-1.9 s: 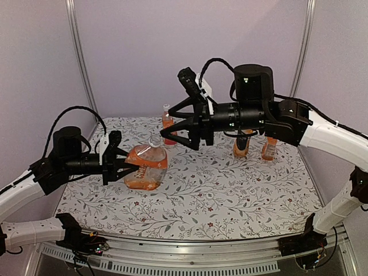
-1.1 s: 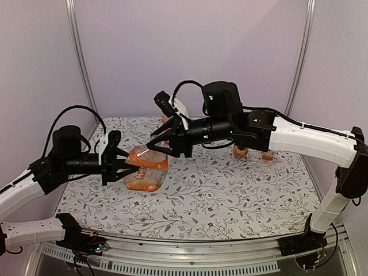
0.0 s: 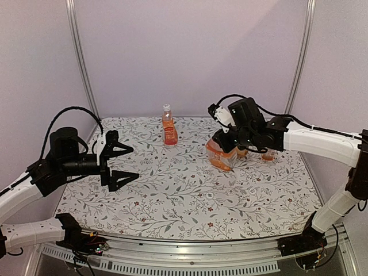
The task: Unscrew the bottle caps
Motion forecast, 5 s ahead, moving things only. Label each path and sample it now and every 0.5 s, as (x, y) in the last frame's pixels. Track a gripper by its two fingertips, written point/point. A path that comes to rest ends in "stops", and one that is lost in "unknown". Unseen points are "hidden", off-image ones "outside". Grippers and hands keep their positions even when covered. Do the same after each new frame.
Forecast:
wide clear bottle with orange label: (169, 128) (169, 128) (169, 128) (169, 128) (169, 128) (169, 128) (169, 129) (169, 126) (167, 136) (163, 162) (159, 167)
white bottle cap: (166, 107) (166, 107) (166, 107) (166, 107) hidden hidden hidden (165, 103) (158, 111) (153, 133) (153, 137)
robot's left gripper: (132, 150)/(138, 175) (132, 150)/(138, 176) (133, 151)/(138, 177) (128, 144)/(138, 165) (143, 108)/(158, 119) (157, 106)/(176, 111) (163, 116)/(172, 118) (163, 115)/(170, 119) (160, 142)/(159, 155) (154, 155)/(152, 168) (151, 142)/(150, 169)
robot's right gripper: (215, 138)/(220, 134) (223, 139)/(228, 137) (218, 142)/(231, 138) (211, 134)/(231, 128) (217, 118)/(237, 112) (225, 128)/(245, 117) (227, 130)/(246, 117) (224, 130)/(240, 115) (188, 160)/(192, 132) (171, 169)/(173, 158) (167, 155)/(168, 152)

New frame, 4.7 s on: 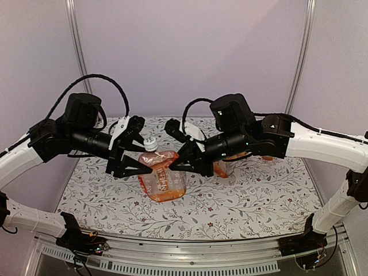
wide clear bottle with orange label: (162, 174) (156, 161) (151, 148) (146, 142) (144, 143) (142, 144) (137, 163) (131, 178) (127, 169) (126, 163) (125, 158)
white bottle cap: (151, 144) (154, 131) (158, 118) (160, 118) (163, 124) (164, 129) (154, 144) (143, 157) (137, 146) (138, 140) (140, 137)
robot's left gripper: (154, 151)/(151, 171) (152, 140)/(152, 160) (152, 139)/(152, 147) (138, 133)/(142, 143) (138, 135)/(142, 145) (139, 135)/(142, 146) (137, 156)/(139, 166) (132, 171)/(132, 181) (126, 162)/(128, 170) (121, 148)/(125, 157) (121, 148)/(125, 156)
robot's right gripper: (171, 165)/(171, 163) (166, 145)/(167, 142) (166, 147)/(175, 131) (162, 112)/(179, 106) (159, 129)/(170, 126) (158, 133)/(163, 132) (156, 154)/(157, 148) (147, 165)/(145, 157) (151, 173)/(149, 146) (135, 141)/(149, 133) (134, 139)/(146, 137)

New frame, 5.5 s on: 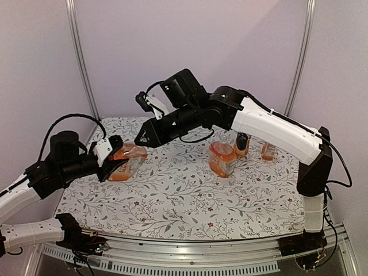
wide clear bottle with orange label: (127, 160) (130, 192) (131, 175) (131, 171) (130, 178) (130, 184) (130, 186) (130, 185) (130, 176) (130, 177) (130, 185)
white bottle cap: (143, 139) (143, 174) (144, 154) (143, 151) (145, 158) (147, 166) (146, 169) (145, 167) (144, 157) (146, 156) (147, 167)
robot's left gripper: (124, 152)/(128, 160) (133, 182)/(131, 192) (131, 167)/(132, 176) (129, 162)/(131, 171) (129, 162)/(131, 171) (130, 171)/(131, 181) (131, 190)/(129, 200) (130, 175)/(131, 184) (128, 168)/(131, 177) (128, 167)/(131, 176) (130, 178)/(131, 187)
robot's right gripper: (136, 144)/(142, 142) (143, 181)/(141, 172) (147, 179)/(151, 148) (142, 148)/(155, 138) (141, 154)/(148, 151) (142, 168)/(146, 163) (144, 191)/(141, 180) (144, 184)/(148, 156) (140, 153)/(154, 149) (142, 159)/(147, 158) (145, 176)/(148, 172)

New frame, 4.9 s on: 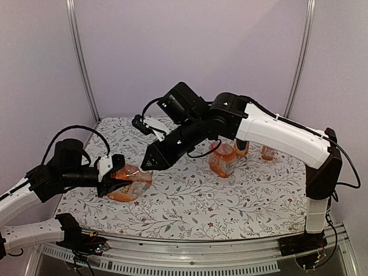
wide clear bottle with orange label: (130, 182) (129, 199) (129, 191) (130, 184) (129, 199) (128, 206) (128, 206) (128, 206) (121, 192) (110, 167) (108, 161)
white bottle cap: (147, 164) (145, 186) (146, 176) (147, 166) (144, 187) (144, 198) (145, 199) hidden hidden hidden hidden
robot's left gripper: (129, 173)/(131, 182) (131, 190)/(130, 200) (130, 177)/(131, 187) (129, 173)/(131, 183) (131, 184)/(131, 194) (131, 197)/(129, 207) (131, 195)/(130, 205) (131, 195)/(130, 205) (128, 179)/(130, 187) (104, 158)/(109, 160) (102, 157)/(108, 159)
robot's right gripper: (143, 169)/(147, 166) (149, 201)/(147, 178) (141, 182)/(151, 161) (140, 170)/(149, 165) (143, 186)/(146, 180) (144, 201)/(141, 192) (144, 198)/(141, 188) (159, 195)/(156, 185) (176, 178)/(175, 169) (192, 196)/(195, 191) (190, 208)/(194, 201)

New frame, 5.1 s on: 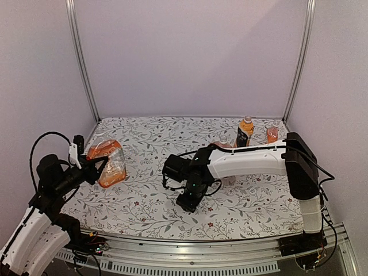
wide clear bottle with orange label: (108, 161) (113, 171) (114, 174) (114, 175) (134, 175) (158, 164) (171, 155) (178, 150) stops
robot's left gripper: (102, 156)/(108, 158) (109, 159)/(112, 165) (110, 163)/(112, 168) (110, 163)/(112, 169) (105, 155)/(113, 166) (96, 152)/(109, 159) (96, 152)/(109, 158) (95, 152)/(109, 158) (94, 152)/(108, 157) (92, 151)/(106, 156) (87, 153)/(102, 156)
robot's right gripper: (186, 210)/(193, 199) (146, 184)/(156, 166) (105, 156)/(116, 138) (99, 152)/(104, 146) (111, 156)/(114, 153) (158, 130)/(163, 126) (166, 133)/(170, 130) (165, 145)/(179, 134) (166, 129)/(185, 114) (242, 105)/(266, 99) (287, 139)/(311, 139)

